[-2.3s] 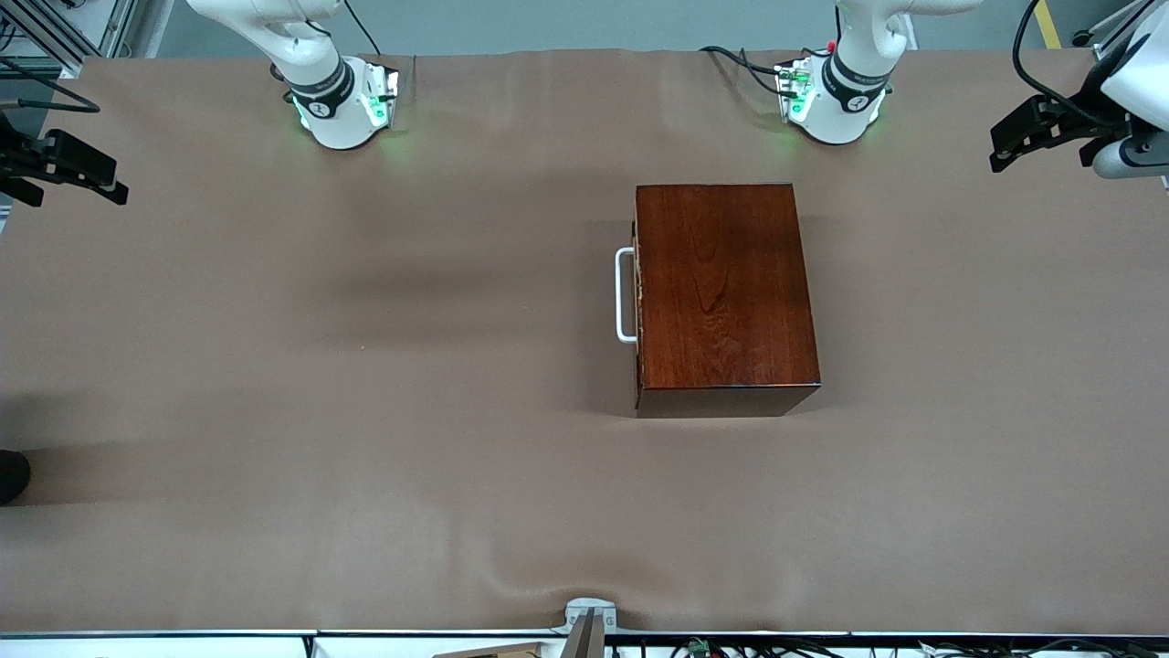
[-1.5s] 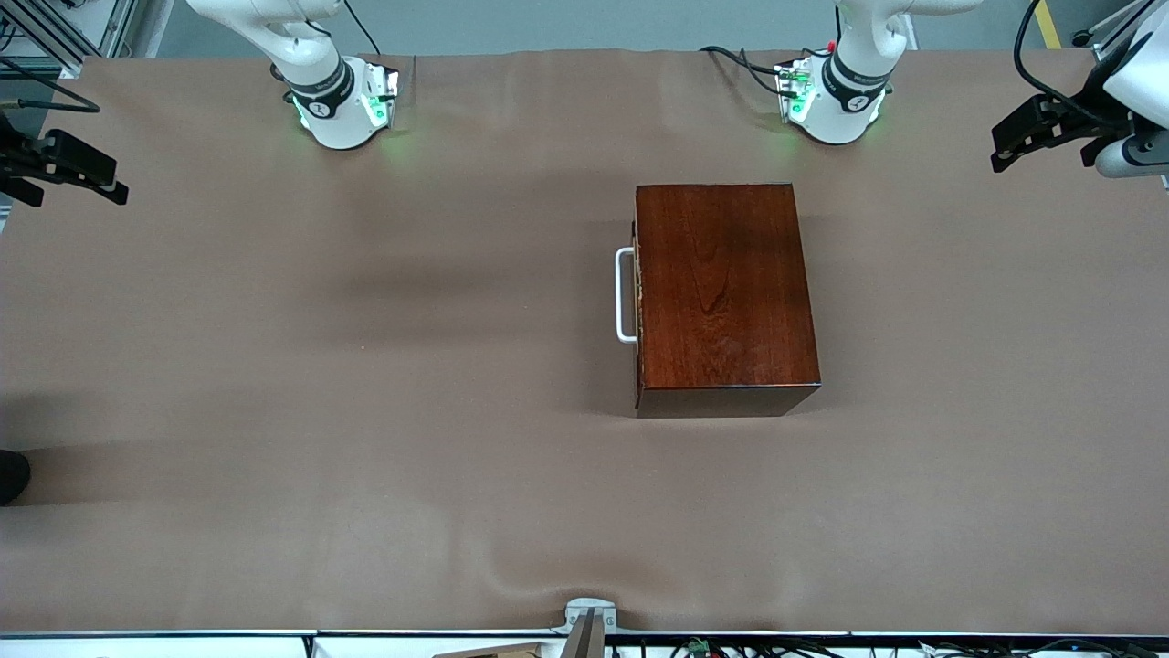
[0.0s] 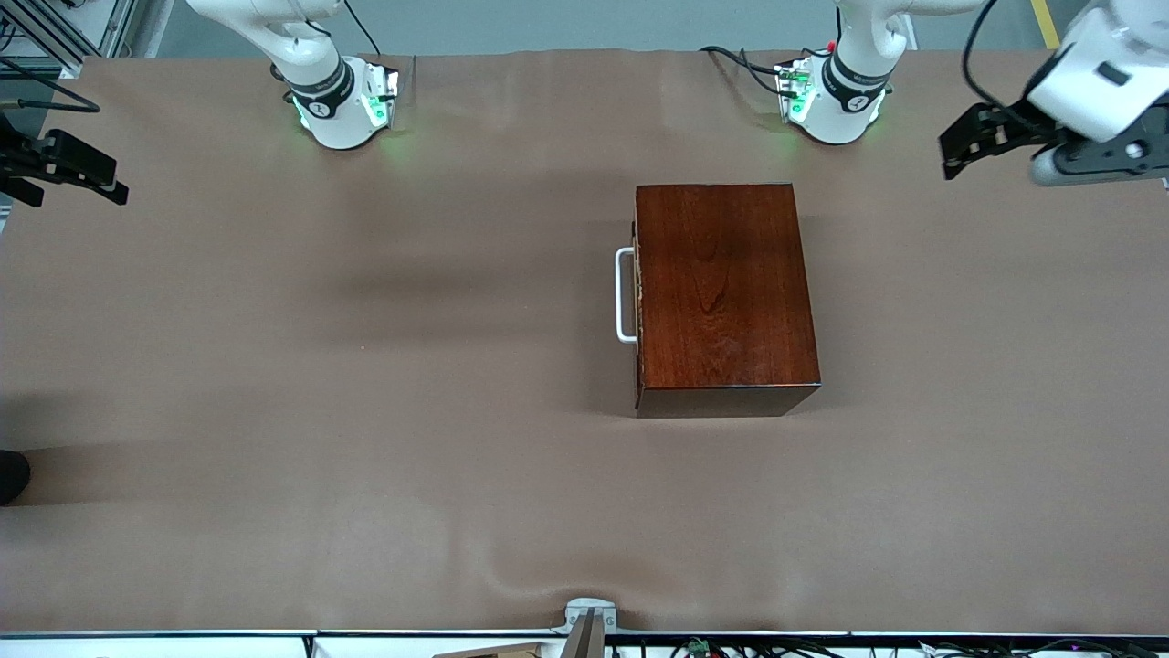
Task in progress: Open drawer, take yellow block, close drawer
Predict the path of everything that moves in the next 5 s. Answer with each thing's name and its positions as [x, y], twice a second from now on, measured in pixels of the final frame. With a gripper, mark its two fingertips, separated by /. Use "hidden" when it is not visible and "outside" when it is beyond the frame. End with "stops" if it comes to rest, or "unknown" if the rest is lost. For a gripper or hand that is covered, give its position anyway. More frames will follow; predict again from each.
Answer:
robot's left gripper: [946, 174]/[1028, 167] [843, 205]/[920, 195] [736, 218]/[808, 208] [605, 250]/[670, 251] [555, 271]/[611, 273] [559, 275]/[609, 278] [567, 276]/[616, 274] [571, 280]/[619, 275] [576, 284]/[623, 278] [574, 289]/[621, 281] [567, 293]/[614, 282]

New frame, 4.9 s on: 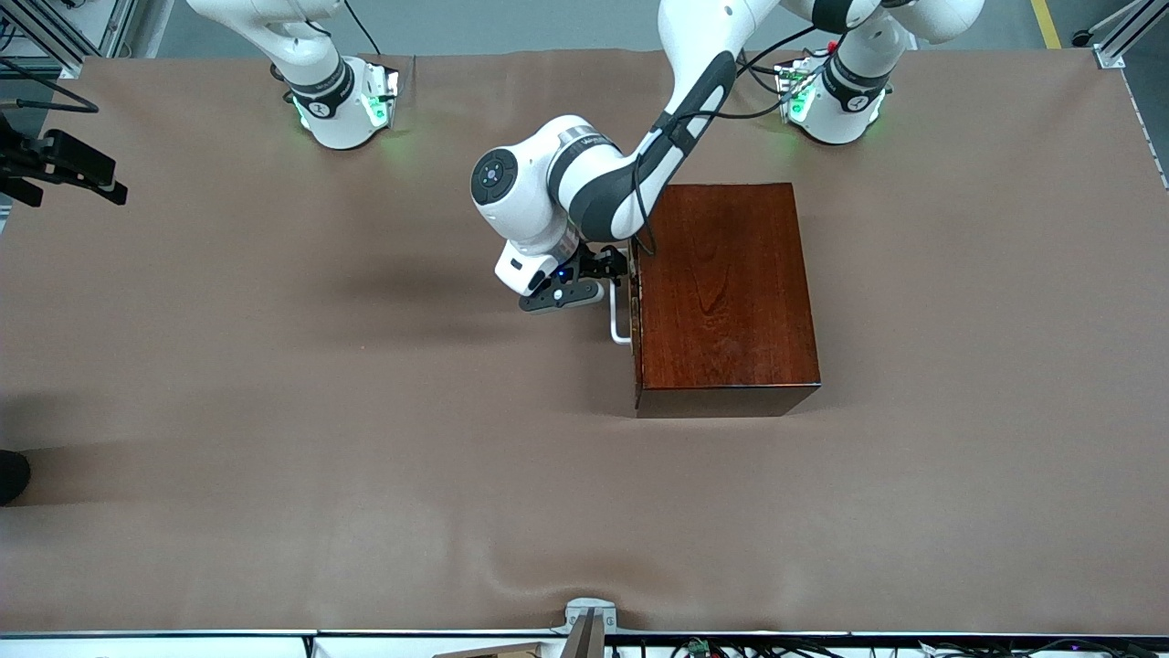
wooden drawer with white handle: [705, 300] [693, 300] [676, 300] [660, 300] [656, 300] [656, 300] [656, 300] [654, 300] [648, 300] [640, 300] [636, 300]
yellow block: hidden hidden [636, 280] [620, 280] [616, 281] [616, 281] [616, 281] [615, 281] [610, 281] [601, 281] [597, 283]
robot's left gripper: [568, 292]/[615, 282] [553, 294]/[601, 283] [536, 292]/[585, 282] [516, 287]/[566, 279] [507, 285]/[557, 278] [521, 285]/[571, 276] [518, 285]/[567, 277] [517, 287]/[566, 279] [507, 286]/[557, 280] [500, 284]/[550, 278] [497, 283]/[547, 278]

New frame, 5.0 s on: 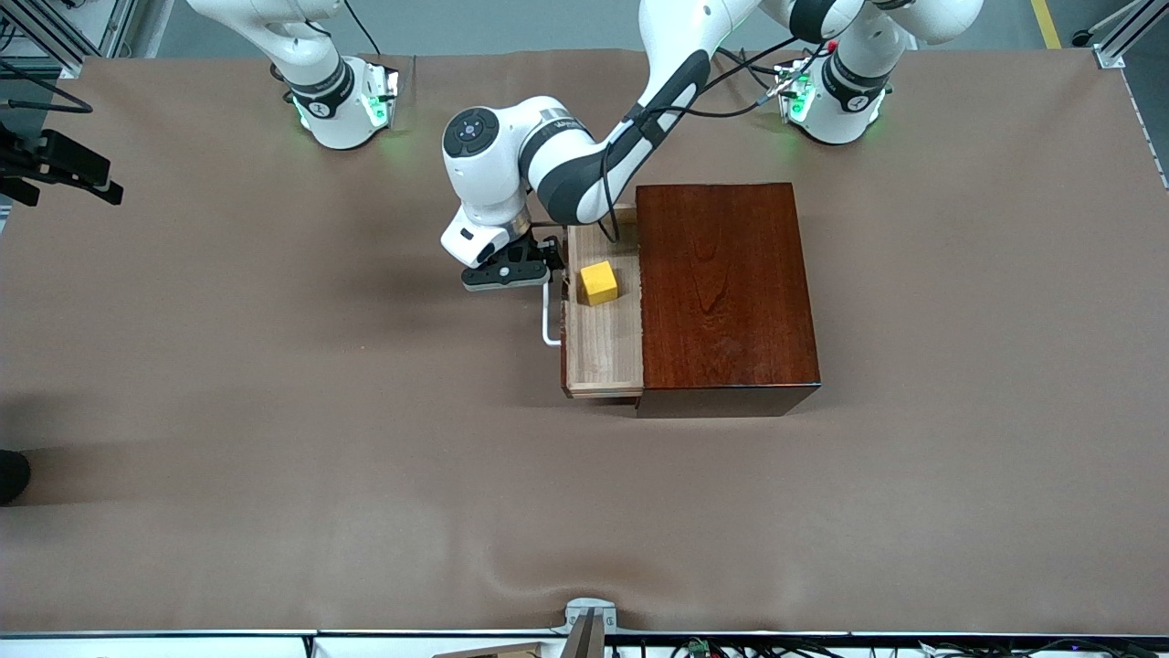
robot's left gripper: [497, 283]/[547, 278] [481, 277]/[533, 272] [523, 244]/[585, 231] [675, 217]/[748, 198] [832, 218]/[911, 202] [940, 213]/[1019, 200] [987, 184]/[1065, 175] [1007, 174]/[1087, 168] [1023, 179]/[1104, 176] [1002, 191]/[1085, 191] [1000, 192]/[1083, 192]
robot's right gripper: [40, 198]/[118, 197] [40, 199]/[118, 197] [40, 203]/[119, 202] [32, 240]/[112, 239] [93, 258]/[167, 262] [162, 272]/[232, 280] [215, 262]/[269, 295] [277, 251]/[324, 293] [368, 248]/[404, 299] [472, 252]/[496, 306] [534, 246]/[550, 299]

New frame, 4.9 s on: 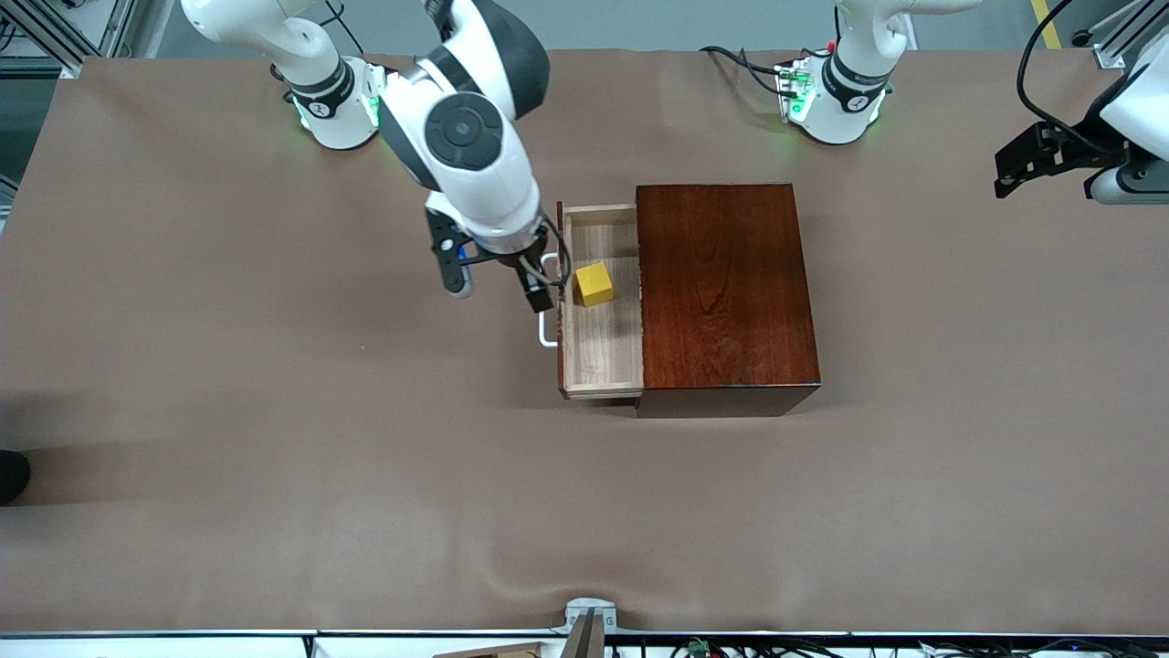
yellow block: [594, 283] [594, 283] [594, 283] [594, 283] [592, 280] [592, 280] [581, 286] [551, 305] [493, 330] [434, 343] [379, 348]
robot's left gripper: [1001, 192]/[1084, 192] [999, 191]/[1082, 191] [996, 190]/[1078, 190] [994, 191]/[1076, 191] [989, 190]/[1071, 191] [989, 190]/[1071, 191] [983, 190]/[1065, 191] [980, 189]/[1062, 191] [972, 188]/[1055, 192] [833, 203]/[910, 209] [672, 235]/[740, 231]
robot's right gripper: [525, 246]/[542, 299] [578, 244]/[591, 295] [584, 246]/[596, 295] [589, 247]/[602, 294] [594, 261]/[600, 289] [601, 262]/[608, 291] [586, 267]/[591, 297] [564, 280]/[573, 311] [491, 302]/[507, 331] [431, 318]/[452, 345] [362, 332]/[388, 353]

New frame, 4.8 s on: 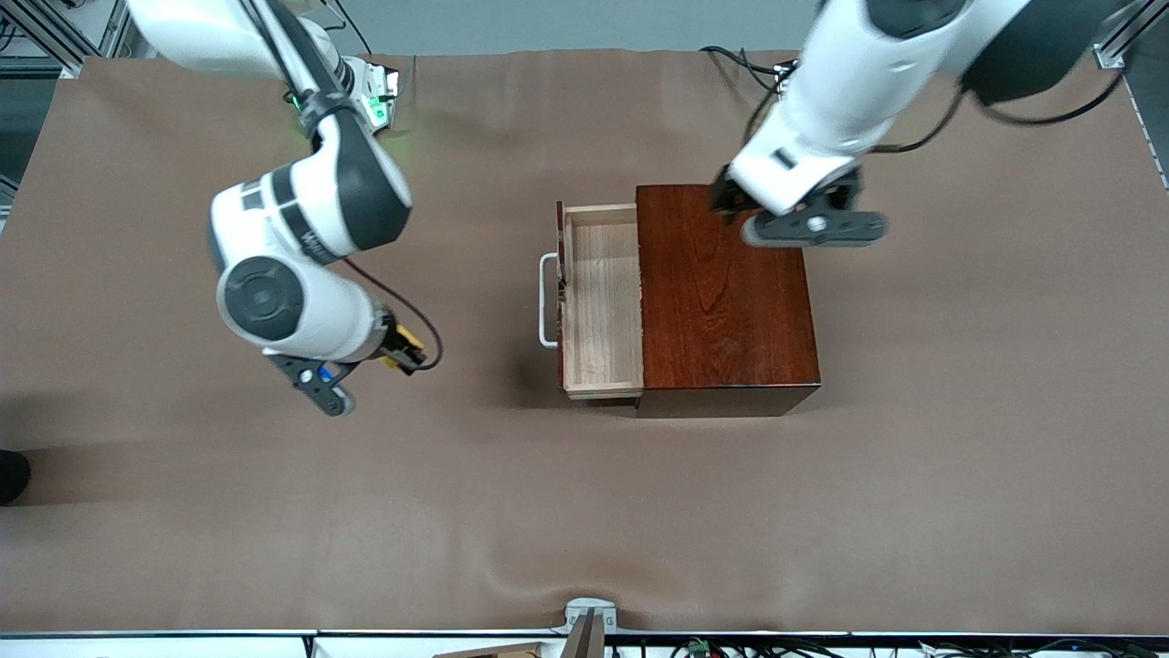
wooden drawer with white handle: [632, 300] [632, 300] [632, 300] [632, 300] [632, 300] [634, 300] [663, 300] [684, 300] [699, 300] [708, 300] [709, 300]
yellow block: [400, 347] [349, 350] [303, 355] [270, 366] stops
robot's left gripper: [729, 219]/[801, 219] [591, 249]/[653, 235] [496, 279]/[545, 254] [483, 304]/[521, 272] [491, 314]/[525, 280] [502, 314]/[535, 278] [533, 317]/[562, 277] [560, 321]/[586, 278] [580, 325]/[603, 280] [587, 326]/[609, 281] [557, 304]/[586, 259]
robot's right gripper: [388, 328]/[413, 351] [335, 336]/[363, 353] [288, 344]/[317, 355] [253, 355]/[281, 360] [250, 356]/[277, 359] [249, 355]/[276, 358] [257, 354]/[283, 357] [242, 350]/[287, 354] [200, 348]/[251, 350] [151, 344]/[210, 344] [104, 300]/[174, 295]

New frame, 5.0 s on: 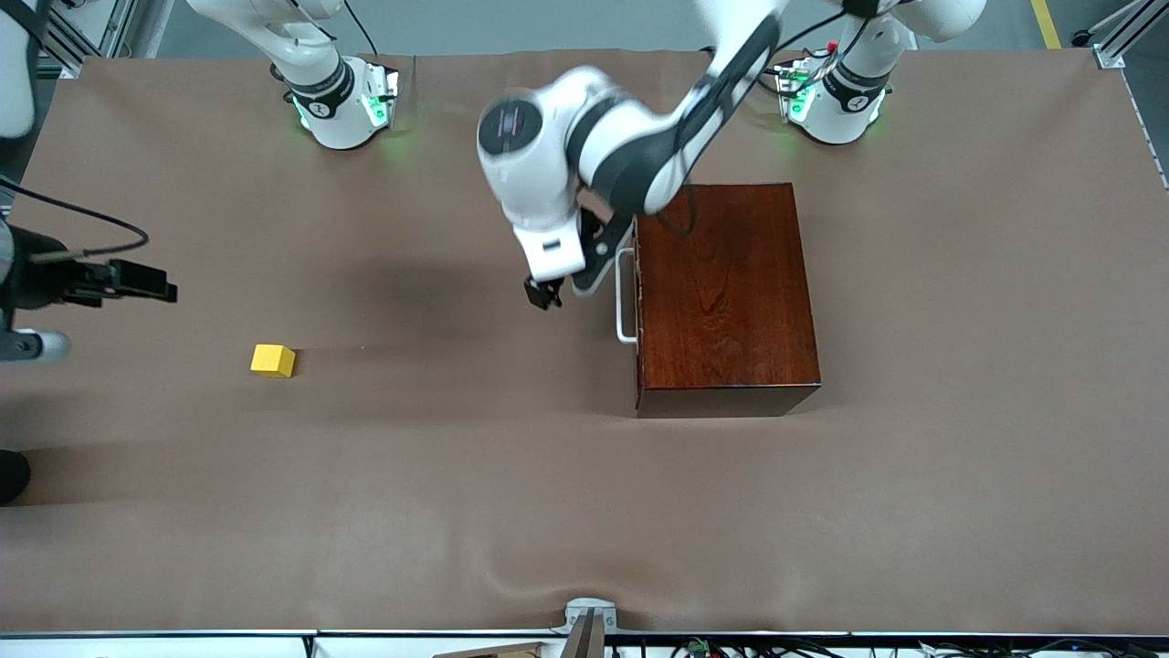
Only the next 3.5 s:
robot's left gripper: [557, 303]/[585, 258] [642, 270]/[683, 220] [803, 269]/[865, 228] [958, 232]/[1036, 211] [1021, 203]/[1105, 193] [1016, 200]/[1100, 191] stops
robot's right gripper: [103, 299]/[173, 294] [36, 227]/[119, 220] [32, 203]/[115, 198] [48, 189]/[130, 183] [39, 188]/[123, 183] [29, 199]/[115, 189] stops

